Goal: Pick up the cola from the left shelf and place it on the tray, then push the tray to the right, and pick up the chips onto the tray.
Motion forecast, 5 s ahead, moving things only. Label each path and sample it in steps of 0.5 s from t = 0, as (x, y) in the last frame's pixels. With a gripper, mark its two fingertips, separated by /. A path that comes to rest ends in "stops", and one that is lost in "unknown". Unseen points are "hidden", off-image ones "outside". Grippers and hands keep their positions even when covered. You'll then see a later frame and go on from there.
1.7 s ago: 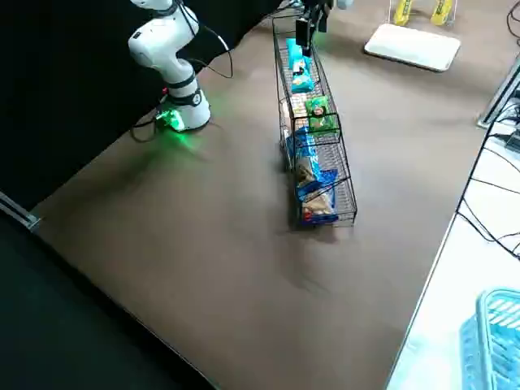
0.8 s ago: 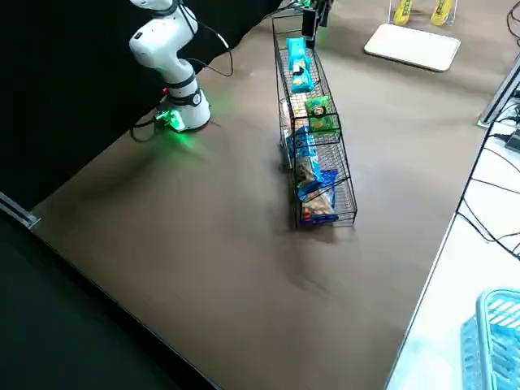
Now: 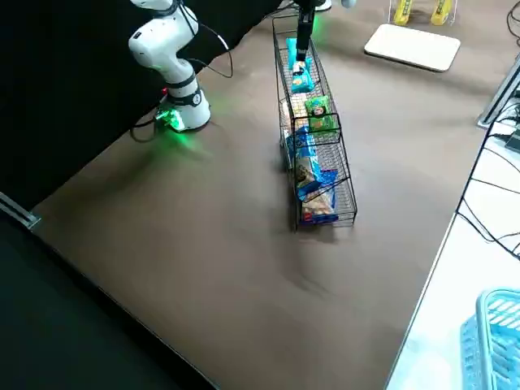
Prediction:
teal chips bag: (301, 76) (302, 76) (303, 77) (303, 77) (310, 68) (317, 58) (323, 41) (328, 37) (332, 40) (336, 48) (340, 55)
red cola bottle: hidden hidden hidden hidden hidden hidden hidden hidden (424, 19) (422, 25) (419, 31)
left gripper: (301, 62)/(306, 40) (300, 66)/(304, 48) (298, 71)/(302, 56) (298, 74)/(301, 64) (303, 65)/(306, 56) (310, 53)/(312, 46) (318, 35)/(321, 29) (325, 30)/(327, 25) (330, 35)/(332, 29) (334, 43)/(337, 38) (338, 50)/(341, 46)

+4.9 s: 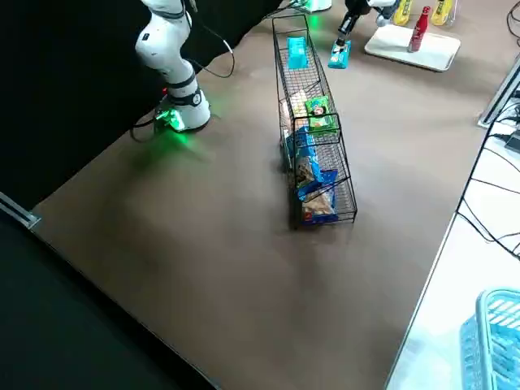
teal chips bag: (340, 54) (342, 61) (344, 68) (346, 74) (347, 76) (353, 79) (359, 81) (362, 85) (361, 90) stops
red cola bottle: (419, 31) (419, 31) (419, 31) (419, 31) (417, 34) (400, 48) (382, 62) (370, 71) hidden hidden hidden
white tray: (412, 47) (412, 47) (412, 47) (412, 47) (410, 51) (394, 64) (378, 78) (367, 87) stops
left gripper: (337, 50)/(340, 45) (340, 56)/(343, 51) (343, 62)/(346, 57) (345, 68)/(348, 63) (347, 70)/(349, 66) (353, 74)/(356, 70) (359, 79)/(362, 74) (363, 83)/(366, 79) (361, 88)/(364, 84) (364, 86)/(365, 80) (372, 75)/(369, 67)
right gripper: outside outside outside (422, 28)/(418, 26) (421, 32)/(416, 30) (406, 45)/(402, 43) (392, 58)/(387, 56) (382, 67)/(378, 65) outside outside outside

